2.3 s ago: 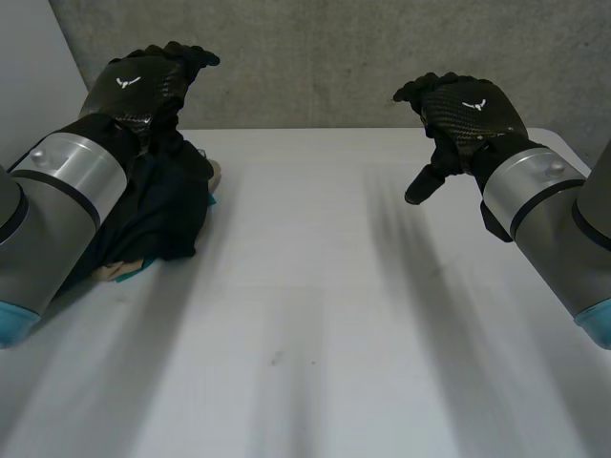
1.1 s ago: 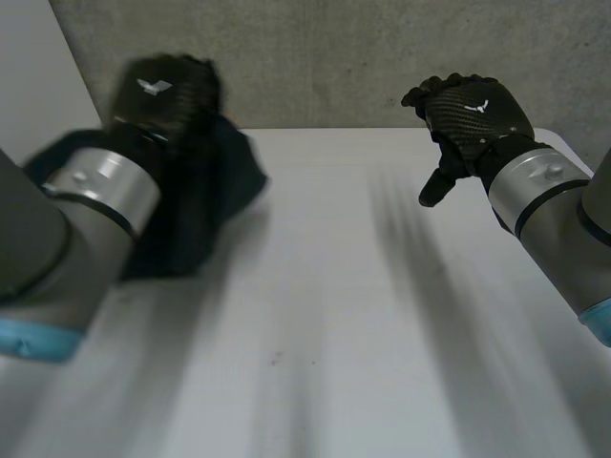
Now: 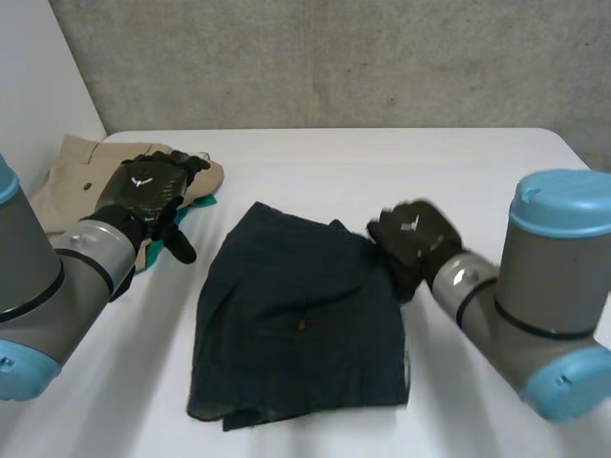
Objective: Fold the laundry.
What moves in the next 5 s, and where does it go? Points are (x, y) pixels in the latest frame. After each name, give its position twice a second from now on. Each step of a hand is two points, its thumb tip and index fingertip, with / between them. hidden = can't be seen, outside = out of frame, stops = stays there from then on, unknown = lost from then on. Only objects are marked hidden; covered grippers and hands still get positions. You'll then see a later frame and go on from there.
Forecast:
dark navy shorts: (301, 323) (379, 270) (419, 243) (415, 239) (411, 234) (395, 181) (360, 131) (307, 173) (329, 276) (336, 289) (336, 289)
left robot hand: (191, 260)/(208, 165) (220, 244)/(242, 151) (237, 240)/(264, 152) (238, 233)/(266, 146) (244, 227)/(270, 141) (207, 114)/(224, 63) (177, 24)/(186, 0) outside (216, 119)/(230, 59) (216, 229)/(233, 132) (216, 435)/(241, 361)
right robot hand: (401, 296)/(372, 234) (457, 219)/(435, 140) (444, 265)/(433, 195) (428, 243)/(414, 193) (422, 186)/(399, 153) (450, 114)/(431, 81) (473, 57)/(456, 24) outside (428, 144)/(406, 91) (454, 227)/(420, 148) (470, 366)/(426, 301)

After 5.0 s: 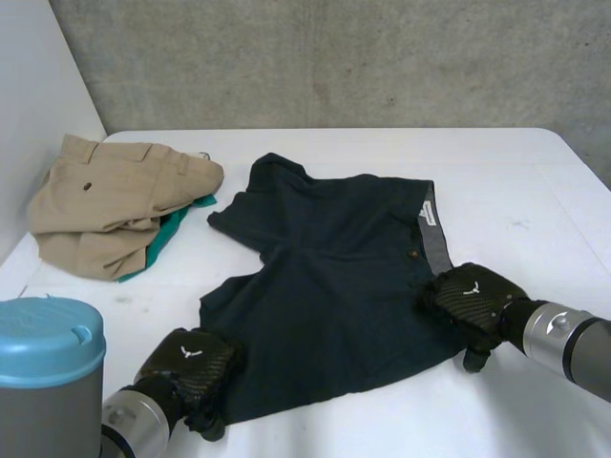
dark navy shorts: (336, 289) (336, 291) (335, 287) (336, 279) (340, 265) (353, 272) (381, 280) (382, 261) (379, 260) (391, 263) (394, 264)
left robot hand: (216, 436)/(241, 361) (219, 422)/(243, 367) (217, 413)/(239, 361) (217, 382)/(237, 333) (216, 337)/(237, 289) (225, 335)/(248, 291) (273, 241)/(289, 210) (281, 194)/(303, 133) (272, 231)/(301, 139) (263, 254)/(290, 157) (257, 240)/(279, 140)
right robot hand: (471, 368)/(425, 301) (468, 340)/(439, 304) (468, 342)/(440, 305) (466, 350)/(436, 305) (474, 348)/(440, 295) (506, 312)/(479, 275) (521, 277)/(496, 242) (511, 264)/(486, 206) (494, 307)/(476, 238) (460, 293)/(440, 244) (392, 262)/(365, 229)

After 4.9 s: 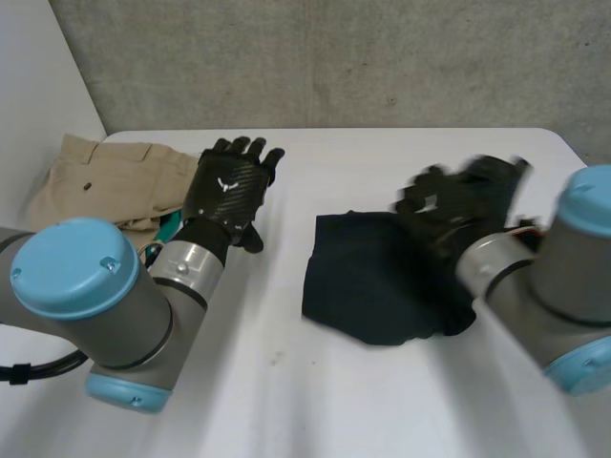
dark navy shorts: (406, 267) (377, 269) (373, 273) (372, 276) (371, 276) (394, 256) (460, 218) (564, 200) (576, 206) stops
left robot hand: (258, 249)/(282, 151) (313, 218)/(340, 131) (326, 224)/(356, 146) (325, 244)/(364, 163) (326, 270)/(390, 168) (323, 269)/(389, 165) (317, 266)/(383, 164) (319, 266)/(386, 164) (322, 272)/(390, 166) (218, 204)/(265, 99) (136, 182)/(158, 121)
right robot hand: (430, 248)/(401, 215) (424, 252)/(406, 174) (440, 258)/(426, 175) (438, 283)/(430, 206) (417, 315)/(421, 247) (430, 271)/(431, 224) (496, 209)/(495, 176) (601, 205)/(606, 172) outside outside (388, 252)/(346, 165)

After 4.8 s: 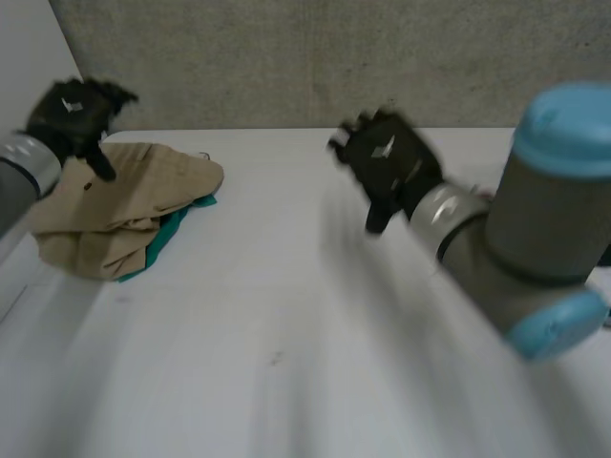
khaki shorts: (113, 203) (129, 200) (307, 321) (307, 321) (313, 319) (295, 141) (249, 183) (239, 197) (238, 190) (264, 183) (310, 146)
left robot hand: (111, 178)/(136, 97) (174, 188)/(191, 157) (337, 333)/(396, 237) (139, 317)/(153, 224) (145, 337)/(156, 301) outside (208, 167)/(223, 119) (197, 155)/(217, 100) (186, 142)/(210, 79) (171, 136)/(189, 77) (148, 134)/(160, 86)
right robot hand: (372, 231)/(331, 143) (411, 282)/(368, 198) (491, 210)/(465, 116) (371, 292)/(324, 214) (353, 288)/(331, 260) outside (390, 179)/(362, 97) (377, 215)/(355, 139) (358, 248)/(346, 187) (398, 206)/(390, 167) (487, 151)/(464, 114)

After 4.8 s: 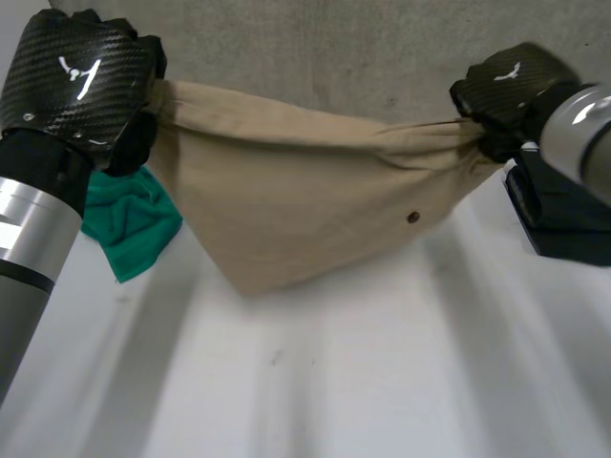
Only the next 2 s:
khaki shorts: (305, 177) (317, 99) (325, 107) (326, 247) (329, 334)
left robot hand: (148, 134)/(160, 86) outside outside (193, 313)/(209, 279) (174, 429)/(200, 396)
right robot hand: (487, 151)/(464, 114) outside outside (438, 284)/(417, 253) (460, 399)/(434, 372)

